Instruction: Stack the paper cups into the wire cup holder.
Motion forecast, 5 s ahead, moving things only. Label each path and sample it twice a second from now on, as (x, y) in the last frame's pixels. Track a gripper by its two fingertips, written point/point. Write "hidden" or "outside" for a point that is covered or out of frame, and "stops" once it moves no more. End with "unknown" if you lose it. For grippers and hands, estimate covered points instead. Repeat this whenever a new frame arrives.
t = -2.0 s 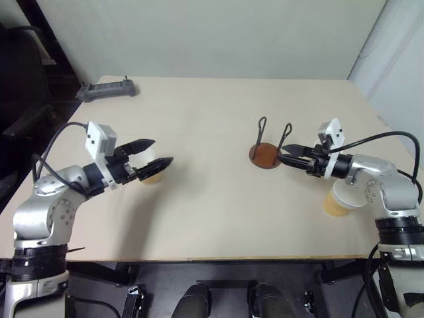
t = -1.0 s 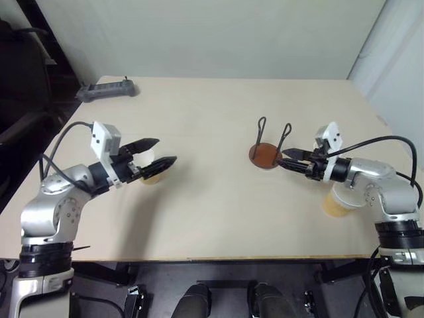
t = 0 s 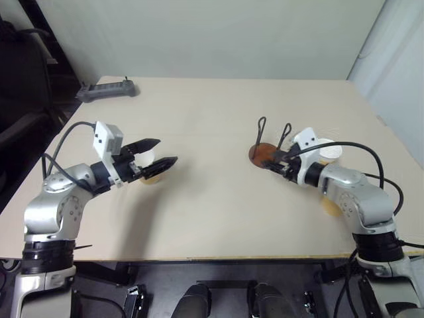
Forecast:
wire cup holder with wooden base: (268, 148) (268, 148) (268, 148) (268, 148) (268, 147) (268, 147) (258, 155) (248, 164) (245, 167) stops
right gripper: (270, 154)/(261, 164) (274, 153)/(264, 161) (277, 150)/(269, 159) (278, 145)/(272, 155) (276, 142)/(273, 149) (276, 143)/(274, 147) (268, 152)/(266, 154) (259, 158)/(258, 161) (259, 159)/(255, 165) (261, 159)/(254, 171) (273, 153)/(265, 169)

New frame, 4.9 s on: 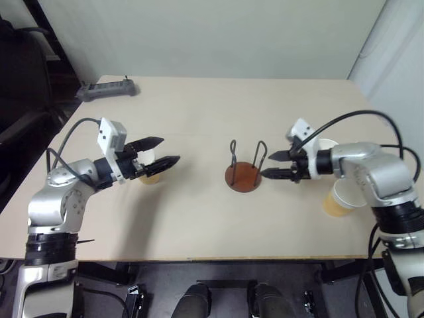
yellow and white paper cup: (323, 156) (323, 156) (323, 156) (323, 156) (323, 156) (322, 150) (314, 129) (289, 103) (263, 116) (253, 129) (248, 133)
left gripper: (164, 139)/(181, 157) (165, 138)/(181, 156) (166, 138)/(182, 156) (166, 138)/(182, 156) (166, 138)/(182, 156) (166, 138)/(182, 156) (168, 139)/(183, 157) (173, 141)/(185, 161) (183, 140)/(193, 161) (181, 144)/(188, 167) (176, 139)/(180, 165)
right gripper: (268, 157)/(260, 173) (295, 137)/(286, 156) (311, 138)/(305, 160) (323, 144)/(318, 165) (324, 147)/(321, 167) (322, 148)/(319, 159) (315, 131)/(311, 137) (293, 104)/(289, 113) (267, 116)/(264, 126) (256, 130)/(254, 139) (253, 135)/(252, 144)

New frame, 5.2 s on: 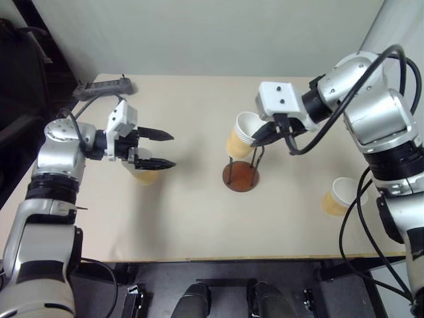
yellow and white paper cup: (246, 135) (247, 136) (248, 136) (247, 144) (244, 154) (242, 162) stops
left gripper: (174, 138)/(176, 164) (180, 127)/(184, 154) (182, 125)/(185, 152) (185, 126)/(188, 153) (187, 128)/(190, 155) (189, 129)/(191, 156) (189, 129)/(191, 156) (172, 139)/(173, 167) (166, 143)/(164, 171) (152, 152)/(147, 180) (142, 153)/(134, 181)
right gripper: (252, 137)/(250, 146) (254, 138)/(253, 147) (256, 138)/(255, 147) (254, 139)/(254, 149) (249, 141)/(252, 152) (245, 140)/(249, 152) (240, 129)/(243, 140) (240, 110)/(241, 124) (246, 101)/(246, 114) (258, 104)/(257, 117) (260, 105)/(258, 117)

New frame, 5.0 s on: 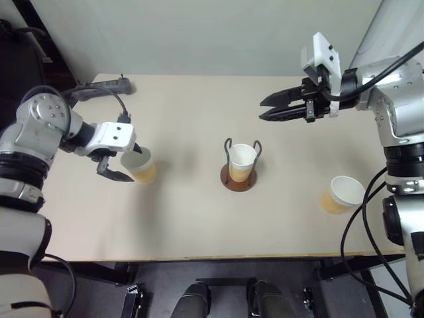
yellow and white paper cup: (242, 163) (242, 163) (242, 163) (242, 163) (242, 163) (242, 163) (244, 162) (245, 162) (247, 162) stops
yellow and white paper cup: (140, 166) (140, 166) (140, 166) (140, 166) (141, 166) (141, 166) (164, 121) (205, 111) (231, 105) (248, 116) (250, 125)
yellow and white paper cup: (343, 195) (343, 195) (343, 195) (343, 195) (343, 195) (343, 195) (344, 195) (347, 195) (348, 195) stops
left gripper: (142, 153)/(134, 181) (134, 160)/(124, 187) (138, 164)/(128, 191) (139, 165)/(133, 186) (140, 167)/(138, 181) (140, 168)/(142, 176) (162, 125)/(165, 132) (203, 115)/(206, 123) (229, 110)/(231, 119) (245, 119)/(246, 129) (247, 127)/(248, 137)
right gripper: (260, 105)/(258, 117) (258, 107)/(258, 119) (259, 108)/(258, 120) (258, 107)/(257, 119) (256, 106)/(256, 118) (255, 105)/(255, 117) (255, 105)/(255, 118) (271, 116)/(271, 128) (290, 133)/(291, 144) stops

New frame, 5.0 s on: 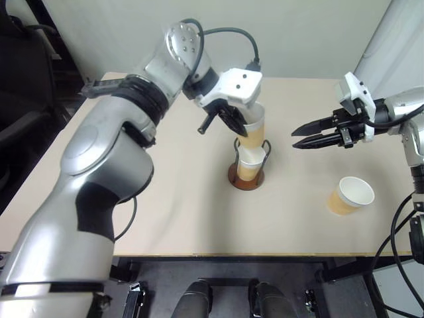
yellow and white paper cup: (250, 125) (251, 131) (252, 140) (252, 148) (252, 156) (252, 158) stops
left gripper: (247, 127)/(248, 137) (248, 132)/(249, 143) (248, 128)/(246, 143) (247, 117)/(241, 139) (245, 105)/(236, 135) (250, 97)/(242, 129) (256, 104)/(247, 136) (260, 111)/(250, 142) (259, 112)/(249, 143) stops
right gripper: (291, 134)/(292, 146) (290, 134)/(292, 146) (293, 135)/(294, 146) (297, 136)/(298, 147) (301, 136)/(302, 148) (314, 147)/(315, 158) (334, 162)/(336, 174) (350, 175)/(354, 186) (354, 174)/(357, 186) (355, 172)/(358, 182) (355, 163)/(358, 175)

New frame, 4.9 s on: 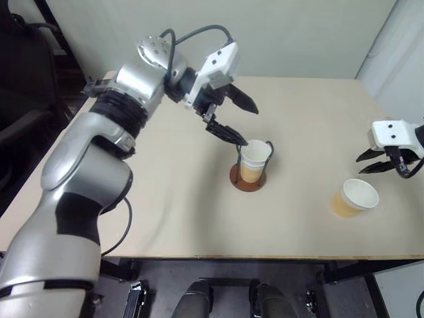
yellow and white paper cup: (354, 197) (354, 197) (354, 197) (354, 197) (354, 199) (341, 190) (327, 185) (316, 180) (303, 170) (294, 154) (297, 148)
left gripper: (258, 113)/(248, 144) (259, 114)/(248, 146) (256, 111)/(245, 143) (256, 114)/(245, 145) (250, 115)/(238, 146) (212, 126)/(205, 155) (212, 131)/(205, 161) (209, 140)/(203, 169) (213, 144)/(207, 174) (217, 146)/(211, 175) (220, 147)/(213, 176)
right gripper: (356, 161)/(358, 173) (352, 172)/(356, 183) (346, 175)/(350, 185) (350, 178)/(354, 190) (351, 180)/(352, 186) (336, 174)/(339, 177) (322, 168)/(324, 172) (308, 164)/(311, 167) (293, 152)/(297, 156) (284, 138)/(288, 141) (288, 132)/(291, 135)

